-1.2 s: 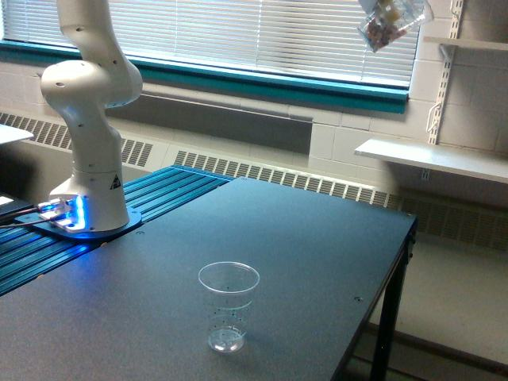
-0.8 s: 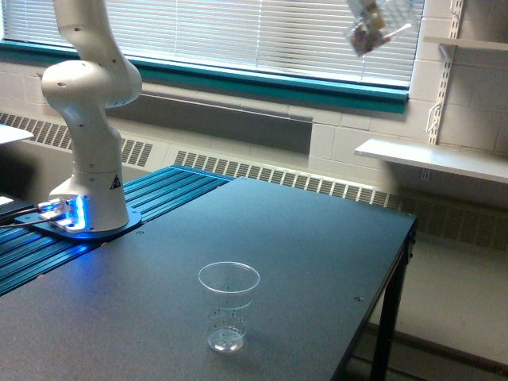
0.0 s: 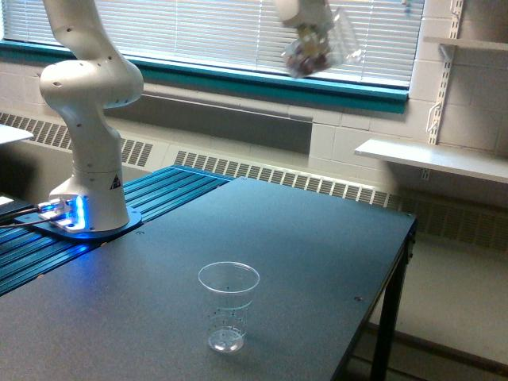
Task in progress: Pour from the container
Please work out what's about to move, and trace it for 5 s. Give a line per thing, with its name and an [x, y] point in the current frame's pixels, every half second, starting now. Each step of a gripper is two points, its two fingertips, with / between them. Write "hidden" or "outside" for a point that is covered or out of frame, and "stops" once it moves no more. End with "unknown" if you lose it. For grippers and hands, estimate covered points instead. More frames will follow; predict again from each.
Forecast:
clear plastic cup: [325, 45] [290, 75] [255, 104] [225, 131] [206, 160] [212, 184] [223, 193] [234, 198] [230, 203] [225, 207] [224, 208]
red and white wrapped candies: [307, 62] [275, 87] [242, 112] [215, 136] [198, 161] [204, 187] [216, 196] [228, 201] [225, 206] [222, 212] [223, 223]
white robot gripper: [312, 51]/[323, 43] [271, 80]/[293, 73] [230, 109]/[264, 103] [195, 135]/[238, 129] [176, 160]/[220, 155] [183, 184]/[226, 176] [194, 194]/[237, 183] [206, 200]/[248, 187] [203, 203]/[246, 189] [201, 206]/[243, 191] [201, 208]/[243, 192]

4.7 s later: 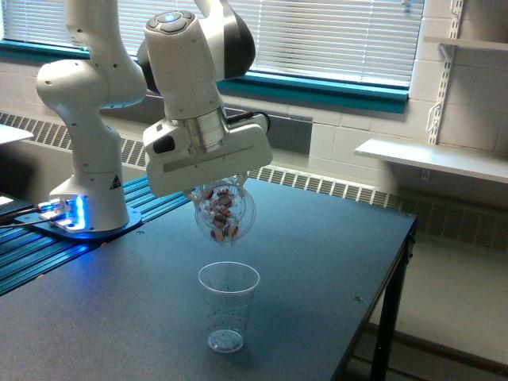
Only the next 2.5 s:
red and white wrapped candies: [221, 214] [224, 229] [225, 286] [226, 304] [226, 323] [226, 338]

